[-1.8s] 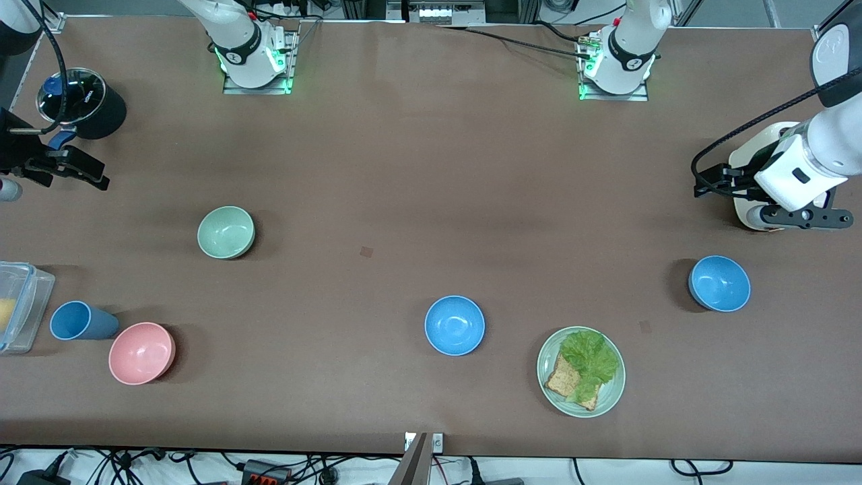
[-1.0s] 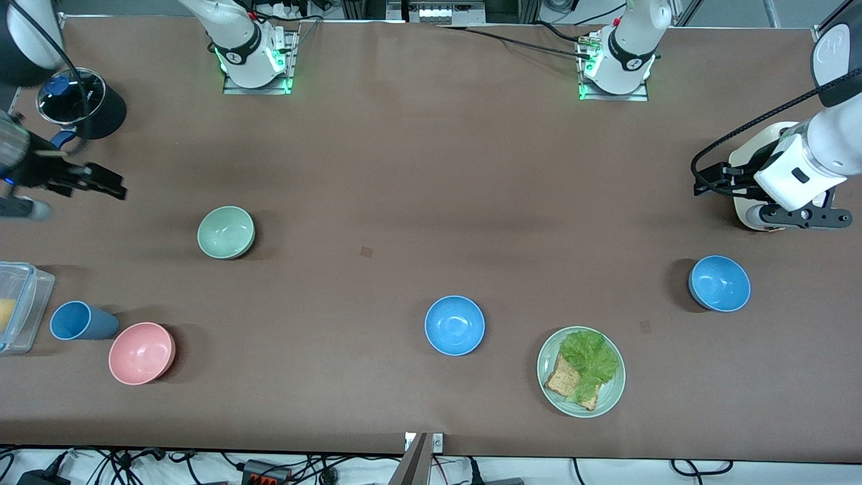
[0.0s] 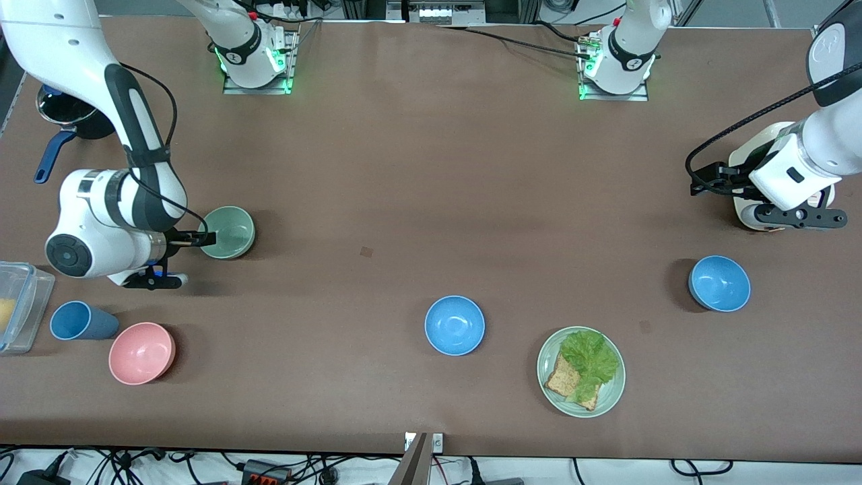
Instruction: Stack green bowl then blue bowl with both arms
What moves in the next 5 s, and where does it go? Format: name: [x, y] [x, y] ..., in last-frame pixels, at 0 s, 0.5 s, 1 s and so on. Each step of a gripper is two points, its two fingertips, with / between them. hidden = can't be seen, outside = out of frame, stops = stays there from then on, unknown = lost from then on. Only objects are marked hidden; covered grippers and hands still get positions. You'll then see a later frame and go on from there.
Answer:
green bowl: [226, 232] [227, 232] [280, 228] [334, 225] [402, 212] [444, 205] stops
blue bowl: [719, 283] [719, 283] [719, 283] [719, 283] [719, 283] [719, 283] [719, 283] [718, 283] [710, 275] [695, 254] [625, 241]
robot's left gripper: [693, 191]/[741, 195] [693, 192]/[742, 196] [695, 193]/[743, 196] [710, 201]/[758, 202] [748, 252]/[789, 251] [739, 283]/[777, 283] [730, 287]/[766, 289] [729, 284]/[748, 286] [735, 281]/[737, 281] [727, 265]/[729, 265] [658, 229]/[660, 229]
robot's right gripper: [175, 234]/[211, 235] [195, 229]/[216, 230] [213, 231]/[214, 231] [291, 231]/[292, 231] [393, 209]/[394, 209] [416, 203]/[418, 203] [409, 209]/[431, 209] [285, 251]/[328, 256] [187, 268]/[230, 278] [71, 265]/[122, 272] [27, 218]/[81, 224]

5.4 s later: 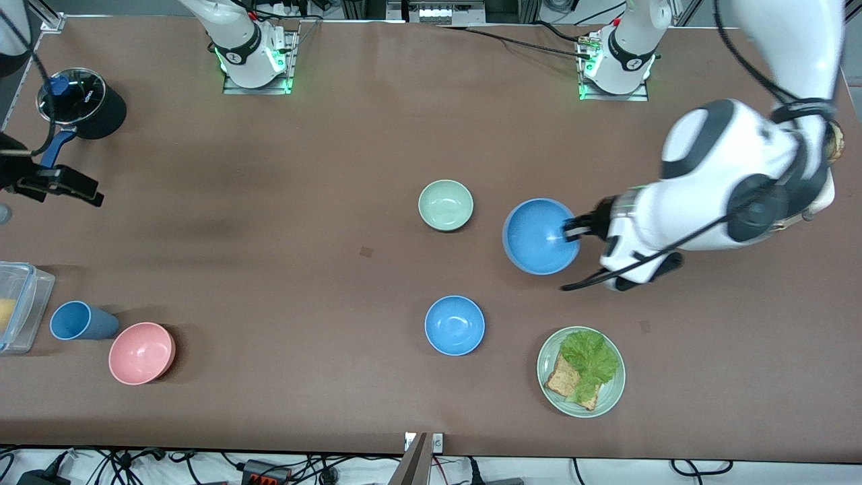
blue bowl: [541, 236] [482, 216] [459, 196] [448, 191] [441, 193] [442, 197] stops
robot's left gripper: [570, 224]/[572, 223] [501, 206]/[502, 205] [482, 182]/[484, 181] [471, 182]/[473, 181] [464, 186]/[465, 185] [465, 188]/[466, 187] [464, 191]/[467, 190] [468, 199]/[481, 192] [494, 212]/[510, 206] [546, 231]/[567, 229] [623, 228]/[663, 228]

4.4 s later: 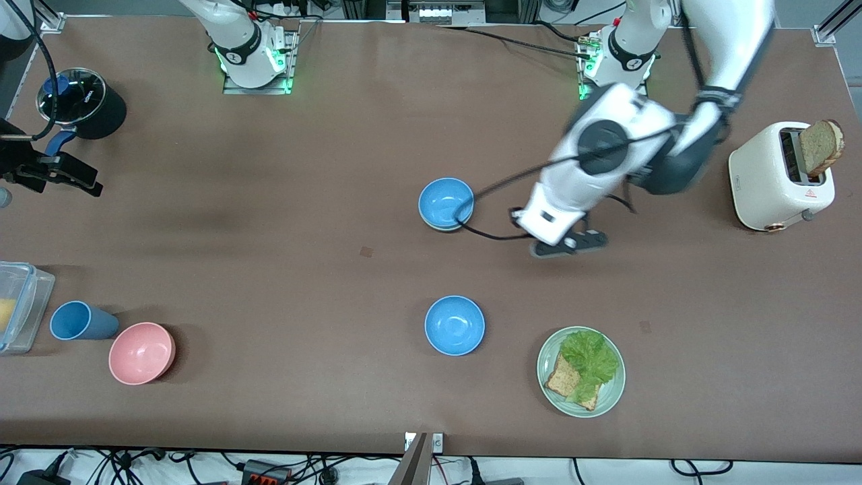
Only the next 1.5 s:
robot's left gripper: [526, 225]/[545, 223] [606, 231]/[638, 231] [692, 218]/[741, 212] [696, 198]/[745, 197]

